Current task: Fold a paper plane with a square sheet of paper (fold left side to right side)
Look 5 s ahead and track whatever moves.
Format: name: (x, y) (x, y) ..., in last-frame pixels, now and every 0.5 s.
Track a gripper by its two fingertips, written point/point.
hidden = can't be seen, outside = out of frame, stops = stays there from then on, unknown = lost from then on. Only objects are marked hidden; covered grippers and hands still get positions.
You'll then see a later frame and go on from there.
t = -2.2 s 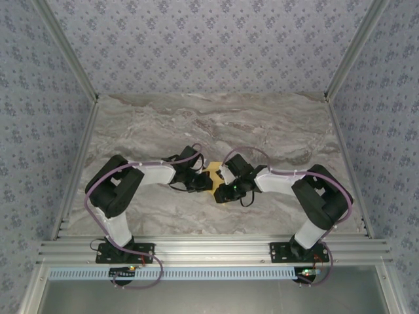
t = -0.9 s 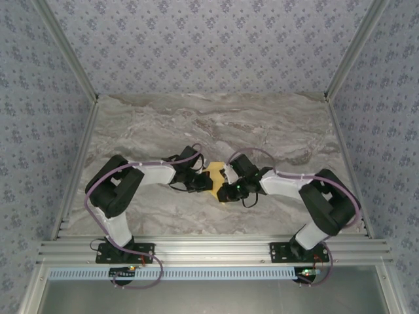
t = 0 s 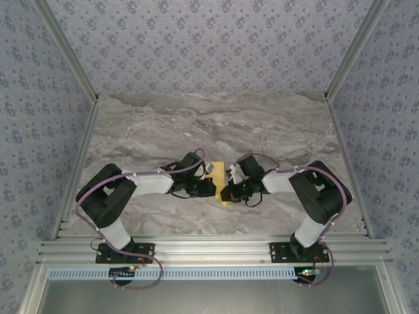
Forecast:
robot's left gripper: (215, 194)/(215, 194) (216, 195)/(216, 195) (210, 190)/(210, 190) (195, 176)/(195, 176) (193, 180)/(200, 177) (198, 184)/(206, 181) (200, 184)/(209, 180) (207, 183)/(215, 180) (212, 180)/(218, 177) (214, 176)/(220, 172) (214, 175)/(220, 171)
robot's right gripper: (220, 201)/(220, 201) (220, 201)/(220, 201) (221, 201)/(221, 201) (222, 201)/(222, 201) (225, 193)/(233, 191) (223, 188)/(232, 186) (224, 183)/(225, 183) (225, 183)/(228, 182) (225, 186)/(234, 182) (220, 199)/(229, 193) (221, 197)/(227, 193)

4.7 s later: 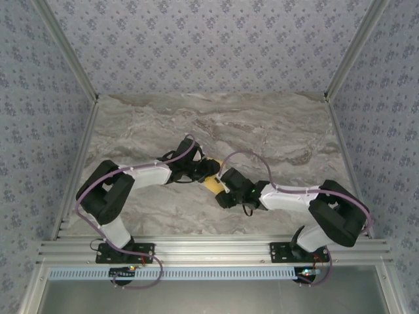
robot's left gripper: (214, 175)/(221, 171) (214, 175)/(221, 171) (207, 169)/(216, 164) (201, 185)/(207, 182) (209, 183)/(214, 180) (213, 182)/(219, 179) stops
robot's right gripper: (220, 198)/(228, 192) (222, 196)/(226, 194) (221, 197)/(223, 196) (221, 198)/(222, 197) (221, 198)/(222, 197) (220, 199)/(223, 197) (221, 196)/(226, 193) (226, 179)/(231, 180) (222, 177)/(226, 178) stops

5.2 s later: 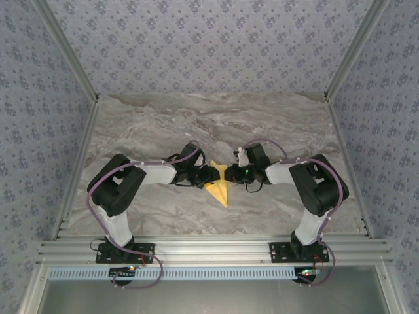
robot's left gripper: (213, 183)/(219, 179) (213, 180)/(218, 178) (219, 175)/(222, 173) (220, 175)/(222, 174) (215, 177)/(218, 176) stops
robot's right gripper: (223, 178)/(224, 178) (223, 178)/(224, 178) (223, 178)/(224, 179) (223, 178)/(224, 179) (222, 179)/(224, 179) (222, 179)/(224, 179) (222, 179)/(224, 179) (223, 172)/(228, 172) (214, 193)/(218, 192) (215, 196)/(219, 196) (217, 200)/(220, 199)

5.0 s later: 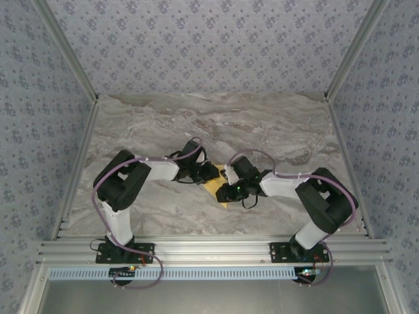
robot's right gripper: (217, 200)/(220, 199) (219, 203)/(222, 202) (220, 201)/(222, 201) (219, 201)/(221, 201) (222, 205)/(224, 205) (224, 203)/(227, 203) (218, 191)/(219, 192) (217, 198)/(219, 198) stops

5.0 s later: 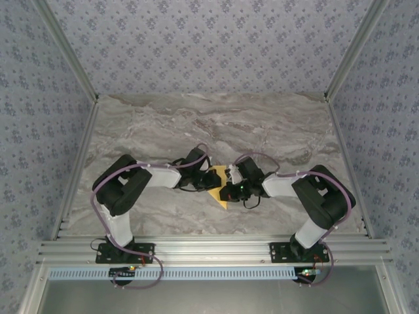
robot's left gripper: (220, 185)/(221, 185) (217, 176)/(217, 176) (205, 156)/(206, 155) (221, 168)/(222, 168) (221, 176)/(222, 176) stops
robot's right gripper: (220, 200)/(220, 200) (220, 200)/(220, 200) (220, 200)/(220, 200) (220, 200)/(220, 200) (221, 202)/(221, 202) (222, 205)/(222, 205) (224, 207)/(224, 207) (226, 208)/(226, 208) (230, 214)/(230, 214) (225, 204)/(225, 204) (218, 195)/(218, 195)

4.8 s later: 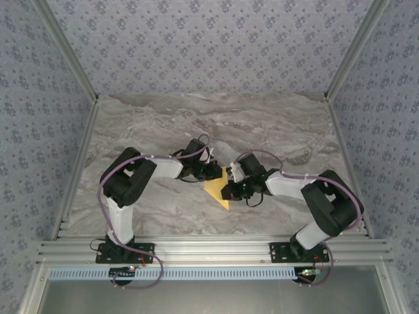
yellow folded paper: (217, 184) (217, 184) (217, 184) (217, 184) (216, 182) (216, 177) (218, 166) (220, 156) (223, 150) (226, 153) (231, 163)
robot's left gripper: (221, 176)/(222, 176) (221, 176)/(222, 176) (221, 176)/(221, 176) (215, 171)/(219, 170) (204, 170)/(210, 167) (206, 174)/(211, 171) (216, 167)/(216, 167) (217, 140)/(217, 140) (221, 136)/(221, 136) (223, 136)/(223, 136) (195, 146)/(204, 143)
robot's right gripper: (221, 198)/(221, 198) (218, 194)/(218, 194) (222, 199)/(222, 199) (232, 208)/(233, 208) (229, 187)/(236, 187) (229, 188)/(236, 188) (234, 185)/(244, 188) (234, 171)/(239, 173) (219, 172)/(223, 172) (222, 164)/(222, 164) (229, 170)/(229, 170)

